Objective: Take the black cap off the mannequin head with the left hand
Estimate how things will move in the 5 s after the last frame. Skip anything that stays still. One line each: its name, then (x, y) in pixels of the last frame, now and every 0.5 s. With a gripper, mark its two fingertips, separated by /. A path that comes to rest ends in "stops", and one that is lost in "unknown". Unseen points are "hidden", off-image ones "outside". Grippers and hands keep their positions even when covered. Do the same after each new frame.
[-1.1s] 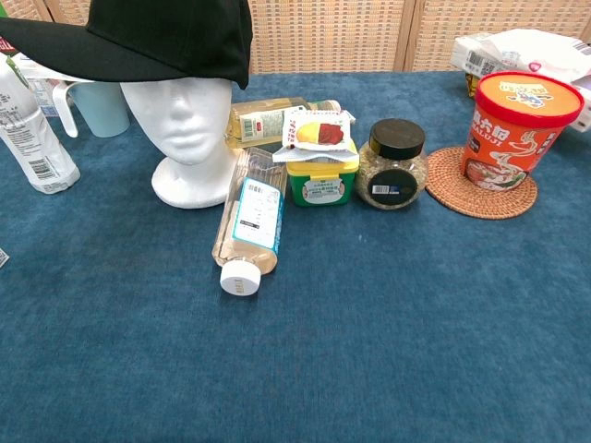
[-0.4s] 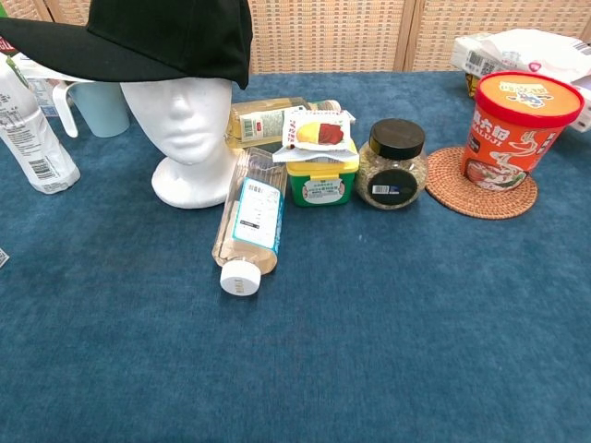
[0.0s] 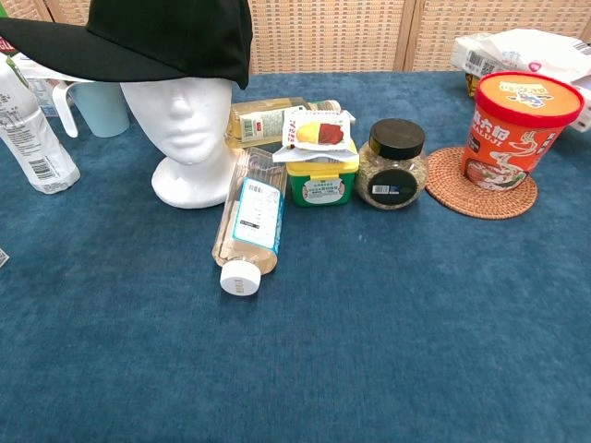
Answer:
black baseball cap: (150, 35) (150, 35) (150, 34) (161, 23) (189, 2) hidden hidden (386, 26) (395, 105) (392, 120) (392, 119)
left gripper: outside (15, 62)/(0, 5) (18, 45)/(7, 20) (13, 28)/(9, 9) outside outside outside outside outside outside outside

